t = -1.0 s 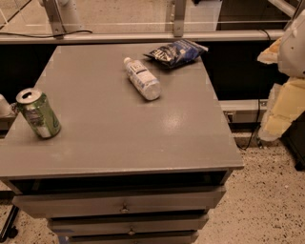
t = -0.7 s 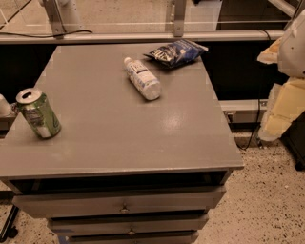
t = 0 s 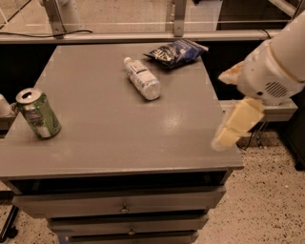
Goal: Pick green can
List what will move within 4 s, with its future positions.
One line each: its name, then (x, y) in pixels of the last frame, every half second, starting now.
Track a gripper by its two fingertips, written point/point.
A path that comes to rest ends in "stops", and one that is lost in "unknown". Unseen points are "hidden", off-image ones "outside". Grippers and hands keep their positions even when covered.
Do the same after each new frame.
robot gripper: (216, 146)/(220, 78) (151, 155)/(159, 91) (128, 159)/(137, 93) (122, 163)/(131, 98) (93, 157)/(109, 97) (59, 141)/(82, 86) (32, 132)/(58, 85) (17, 126)/(41, 89) (18, 118)/(37, 93)

